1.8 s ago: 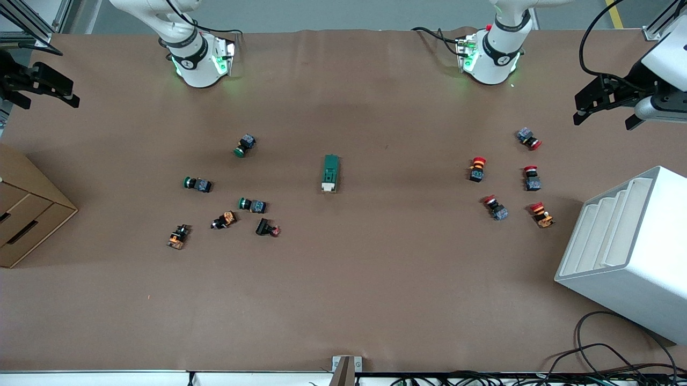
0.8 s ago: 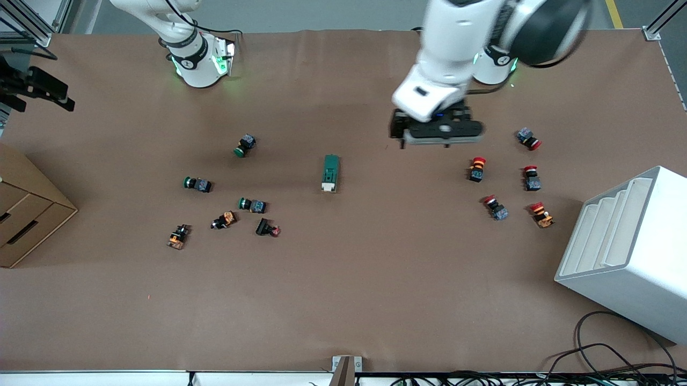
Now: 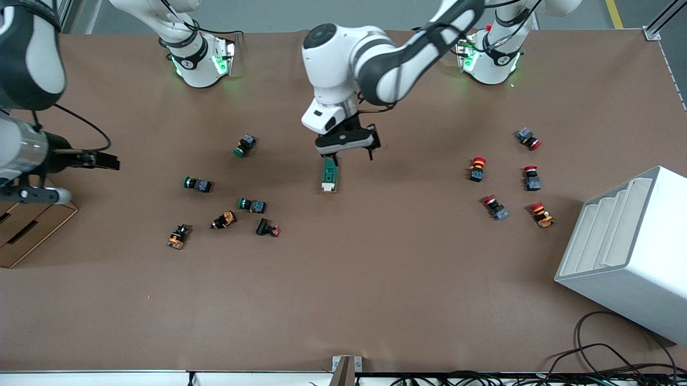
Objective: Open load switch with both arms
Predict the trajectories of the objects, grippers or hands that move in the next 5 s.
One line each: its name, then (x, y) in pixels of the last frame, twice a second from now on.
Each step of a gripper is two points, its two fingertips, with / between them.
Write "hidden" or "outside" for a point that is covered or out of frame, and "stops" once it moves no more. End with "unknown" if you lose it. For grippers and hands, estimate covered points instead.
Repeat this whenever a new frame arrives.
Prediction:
robot's left gripper: (338, 164)/(369, 158) (323, 172)/(351, 165) (317, 166)/(342, 162) stops
robot's right gripper: (79, 164)/(118, 166) (174, 173)/(205, 187) (248, 173)/(271, 195) (283, 172)/(300, 196) (303, 171)/(315, 196) (317, 173)/(325, 200) (321, 161)/(329, 187) (318, 153)/(327, 179) (319, 142)/(329, 168) (318, 133)/(329, 158) (320, 134)/(331, 159)

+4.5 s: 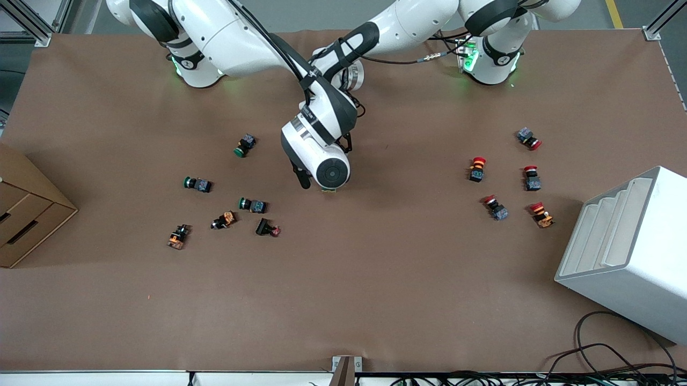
robot's left gripper: (317, 165)/(343, 164) (317, 164)/(342, 163) (317, 165)/(342, 164) (316, 165)/(342, 164) (314, 165)/(340, 163) (304, 160)/(333, 153) (327, 187)/(357, 173) (386, 206)/(419, 189) (430, 195)/(467, 179) (525, 151)/(569, 144) (572, 115)/(619, 111)
robot's right gripper: (319, 133)/(329, 158) (320, 134)/(331, 159) (316, 142)/(329, 167) (265, 172)/(288, 194) (167, 198)/(202, 209) (84, 205)/(123, 206) (67, 193)/(107, 194) (65, 188)/(106, 189) (60, 183)/(102, 184) (53, 162)/(96, 163) (45, 140)/(88, 142)

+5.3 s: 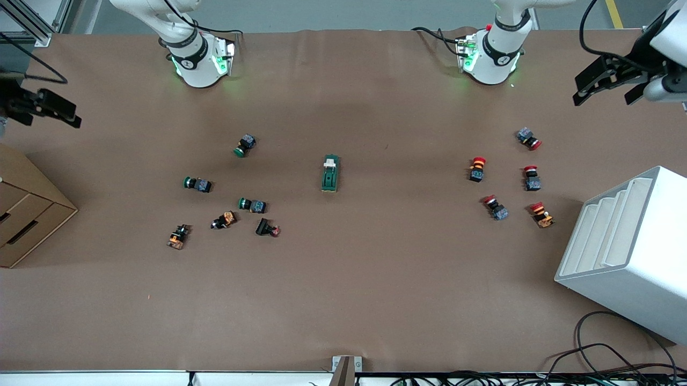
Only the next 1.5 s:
robot's left gripper: (578, 101)/(626, 100) (591, 95)/(641, 94) (585, 100)/(636, 100) (582, 105)/(633, 105)
robot's right gripper: (33, 121)/(78, 123) (22, 108)/(68, 111) (27, 107)/(73, 109) (33, 109)/(78, 108)

